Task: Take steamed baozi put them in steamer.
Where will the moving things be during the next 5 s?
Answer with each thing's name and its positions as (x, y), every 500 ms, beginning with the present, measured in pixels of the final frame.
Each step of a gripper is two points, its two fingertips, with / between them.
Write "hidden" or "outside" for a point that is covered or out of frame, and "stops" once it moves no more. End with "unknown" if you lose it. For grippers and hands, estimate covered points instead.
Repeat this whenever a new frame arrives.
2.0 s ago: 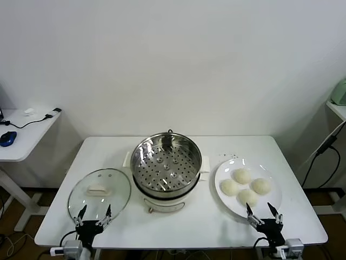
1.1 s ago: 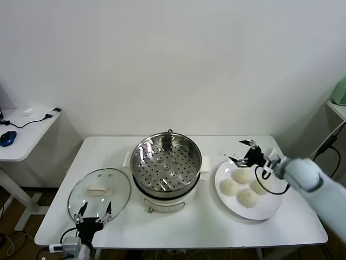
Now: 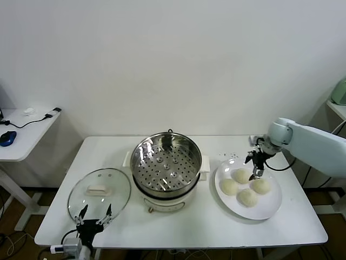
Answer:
white baozi: (242, 176) (242, 176) (240, 172) (229, 152) (191, 139) (177, 149) (169, 153) stops
robot's right gripper: (247, 166)/(250, 182) (243, 168)/(246, 184) (242, 168)/(244, 181) (223, 134)/(230, 147) (177, 142)/(192, 150) (166, 150)/(182, 153) (161, 151)/(177, 154) (163, 142)/(182, 148) (221, 131)/(236, 147) (236, 165)/(243, 185) (232, 177)/(236, 195)

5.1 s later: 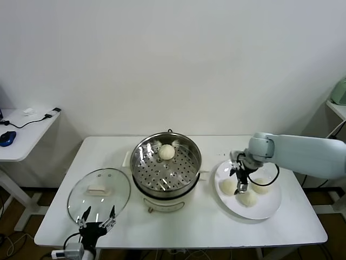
white baozi: (229, 187) (228, 187) (228, 167) (205, 153) (164, 152) (149, 161) (147, 164) stops
robot's left gripper: (90, 208)/(113, 207) (89, 208)/(112, 207) (90, 206)/(114, 205) (94, 200)/(117, 200) (95, 200)/(118, 199) (95, 200)/(118, 199) (95, 200)/(118, 199) (95, 197)/(118, 197) (92, 199)/(116, 198) (91, 202)/(114, 201) (90, 202)/(114, 201)
robot's right gripper: (231, 177)/(235, 195) (231, 180)/(233, 193) (234, 159)/(237, 173) (196, 132)/(198, 147) (161, 145)/(162, 160) (151, 156)/(152, 170) (153, 152)/(156, 171) (216, 140)/(222, 159) (253, 172)/(259, 192) (252, 185)/(256, 205) (249, 188)/(252, 207)

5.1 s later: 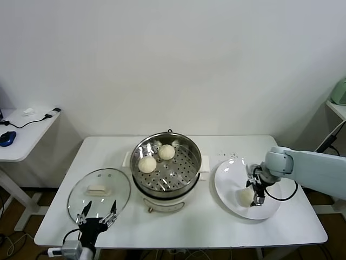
white baozi: (248, 198) (247, 193) (226, 146) (204, 153) (183, 168) (162, 183) stops
robot's right gripper: (249, 188)/(252, 207) (248, 188)/(251, 202) (227, 137)/(234, 151) (177, 151)/(192, 159) (162, 176)/(178, 179) (154, 182)/(173, 184) (165, 165)/(187, 171) (240, 139)/(256, 155) (264, 166)/(273, 184) (264, 177)/(270, 195) (261, 179)/(266, 194)

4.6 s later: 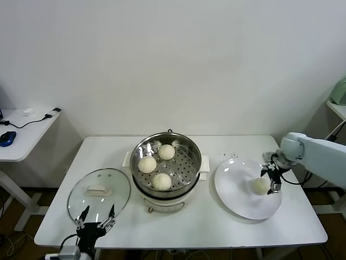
white baozi: (261, 186) (261, 185) (249, 162) (215, 159) (187, 158) (185, 163) (184, 166) stops
robot's left gripper: (88, 207)/(112, 205) (87, 207)/(111, 205) (91, 202)/(115, 201) (94, 198)/(118, 197) (90, 198)/(115, 197) (90, 197)/(114, 196) (88, 196)/(113, 195) (86, 191)/(111, 190) (86, 186)/(111, 186) (81, 187)/(106, 188) (68, 182)/(92, 188)
robot's right gripper: (263, 177)/(269, 195) (261, 179)/(265, 194) (249, 157)/(253, 171) (206, 137)/(209, 153) (188, 153)/(190, 169) (187, 158)/(189, 175) (184, 149)/(186, 168) (192, 105)/(185, 124) (226, 102)/(209, 114) (261, 154)/(242, 157) (268, 187)/(248, 186)

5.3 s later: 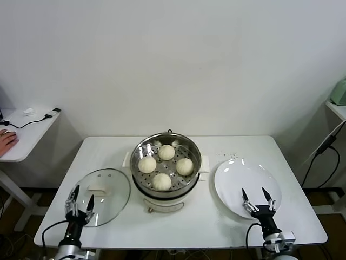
glass lid with white handle: (99, 197) (99, 197) (99, 197) (98, 197) (98, 194) (104, 179) (110, 164) (132, 159) (165, 161) stops
robot's left gripper: (77, 186)/(92, 195) (86, 188)/(94, 198) (90, 180)/(95, 190) (92, 183)/(95, 189) (93, 185)/(93, 186) (77, 172)/(77, 173) (80, 145)/(81, 147) (128, 144)/(129, 145) (158, 145)/(158, 146) (162, 145)/(162, 147) (161, 147)/(161, 148)

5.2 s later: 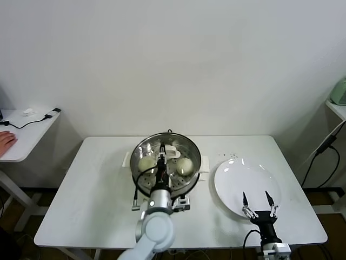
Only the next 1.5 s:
robot's left gripper: (162, 145)/(163, 150) (161, 142)/(169, 156) (117, 140)/(142, 149) (88, 170)/(111, 170)

